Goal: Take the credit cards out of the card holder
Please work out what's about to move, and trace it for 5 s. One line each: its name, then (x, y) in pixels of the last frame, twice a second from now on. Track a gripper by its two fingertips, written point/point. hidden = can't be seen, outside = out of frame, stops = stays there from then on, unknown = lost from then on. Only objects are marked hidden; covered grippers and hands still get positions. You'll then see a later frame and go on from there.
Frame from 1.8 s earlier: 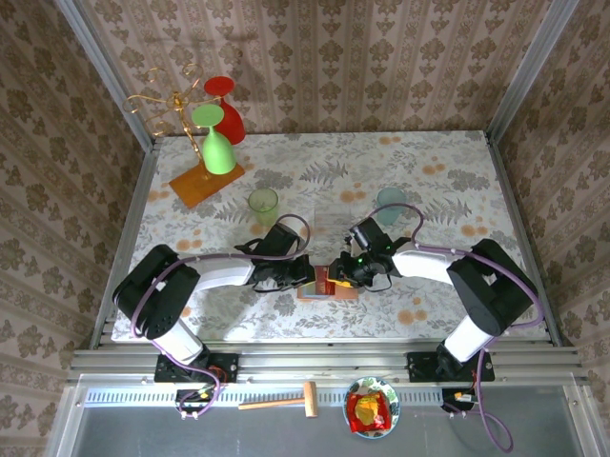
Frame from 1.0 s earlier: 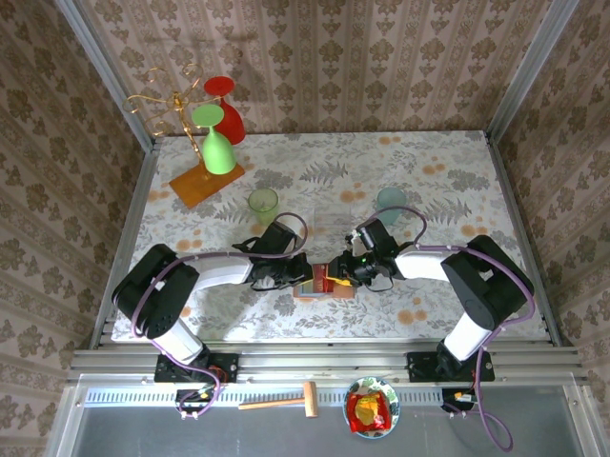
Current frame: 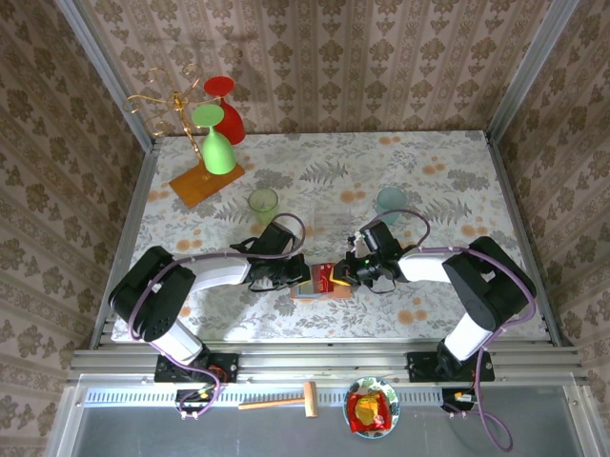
red credit card: (323, 278) (331, 270) (338, 264) (340, 262) (342, 259) (348, 247) (347, 234) (341, 223) (335, 213) (334, 221) (334, 230)
robot's left gripper: (308, 279)/(309, 278) (308, 279)/(309, 278) (295, 280)/(306, 276) (287, 278)/(303, 274) (277, 279)/(295, 275) (283, 283)/(295, 280) (289, 284)/(301, 282) (287, 282)/(299, 279) (272, 270)/(286, 265) (263, 272)/(277, 267) (258, 274)/(271, 268)
robot's right gripper: (332, 277)/(333, 278) (340, 272)/(340, 272) (345, 258)/(346, 259) (347, 260)/(348, 260) (349, 257)/(349, 258) (356, 249)/(356, 249) (353, 233)/(354, 233) (346, 215)/(347, 214) (341, 210)/(341, 209) (339, 218)/(339, 217) (337, 226)/(337, 225)

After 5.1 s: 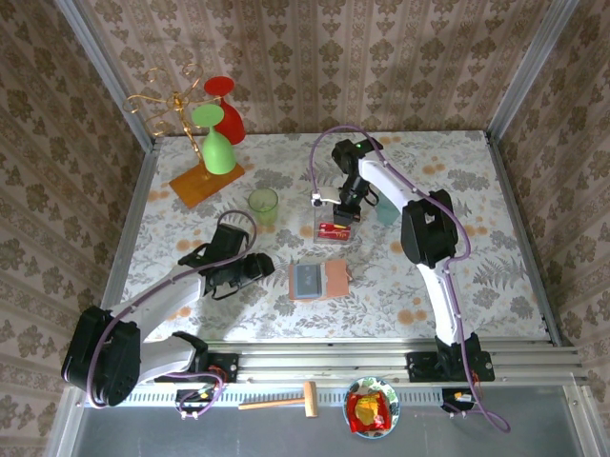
robot's left gripper: (258, 274)/(271, 268) (257, 275)/(270, 269) (262, 275)/(274, 269) (284, 271)/(295, 267) (290, 277)/(301, 273) (291, 275)/(302, 271) (295, 271)/(299, 269) (293, 280)/(294, 279) stops
robot's right gripper: (337, 226)/(337, 225) (336, 225)/(336, 221) (335, 219)/(336, 213) (330, 225)/(336, 222) (330, 239)/(335, 239) (326, 250)/(332, 251) (317, 265)/(323, 266) (315, 274)/(320, 275) (313, 278)/(318, 279) stops

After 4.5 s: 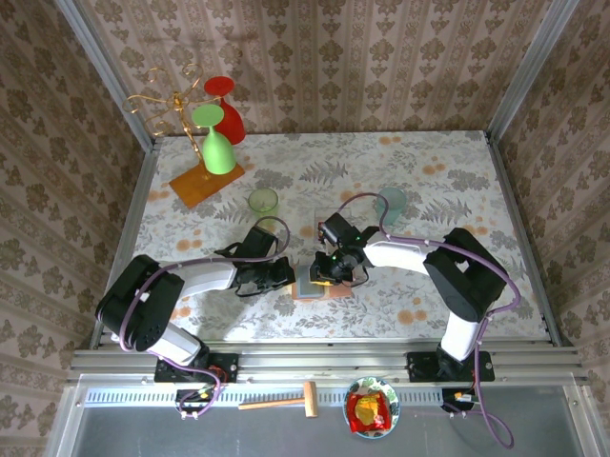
robot's left gripper: (293, 280)/(294, 280) (292, 280)/(293, 280) (292, 280)/(293, 280) (292, 280)/(293, 280) (292, 280)/(293, 280) (292, 280)/(293, 280) (291, 281)/(293, 280) (300, 273)/(309, 270) (307, 277)/(313, 274) (310, 275)/(316, 273) (318, 270)/(328, 266)
robot's right gripper: (313, 280)/(318, 281) (315, 279)/(320, 280) (319, 279)/(324, 280) (313, 274)/(317, 275) (315, 277)/(319, 278) (318, 277)/(322, 278) (321, 279)/(325, 280) (322, 279)/(325, 280) (321, 279)/(325, 280) (320, 273)/(326, 275) (332, 255)/(337, 257)

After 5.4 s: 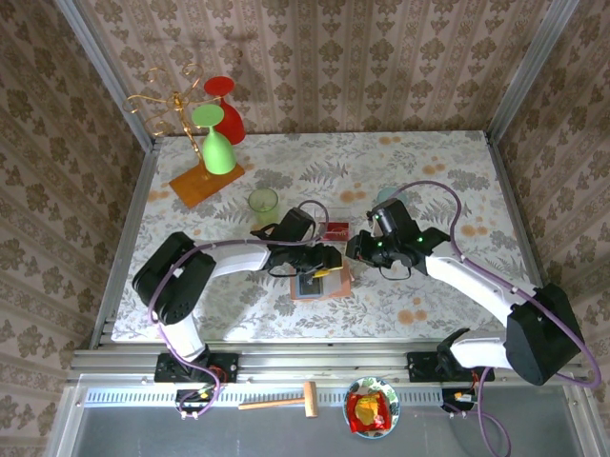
robot's left gripper: (330, 270)/(342, 265) (332, 271)/(344, 266) (321, 269)/(332, 265) (307, 276)/(314, 273) (303, 282)/(308, 280) (302, 282)/(306, 280) (301, 282)/(306, 280) (301, 282)/(306, 280) (301, 283)/(306, 281) (300, 284)/(305, 282) (303, 279)/(307, 278)
robot's right gripper: (347, 252)/(353, 254) (347, 254)/(353, 256) (339, 260)/(345, 262) (324, 267)/(329, 269) (317, 275)/(322, 276) (315, 278)/(319, 279) (313, 278)/(319, 280) (315, 277)/(321, 279) (316, 278)/(323, 279) (318, 277)/(325, 279) (320, 271)/(327, 272)

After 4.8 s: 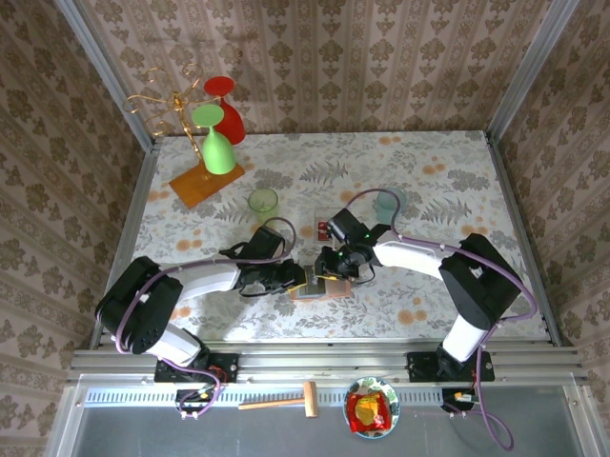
black credit card: (315, 280) (315, 280) (315, 280) (315, 280) (315, 280) (318, 279) (322, 277) (323, 275) (322, 275) (326, 269) (330, 263)
robot's right gripper: (318, 273)/(325, 275) (322, 270)/(328, 272) (321, 273)/(327, 275) (320, 276)/(326, 278) (320, 277)/(324, 279) (325, 276)/(328, 277) (332, 273)/(333, 274) (330, 271)/(333, 272) (328, 272)/(331, 273) (331, 273)/(332, 273) (336, 258)/(337, 258)

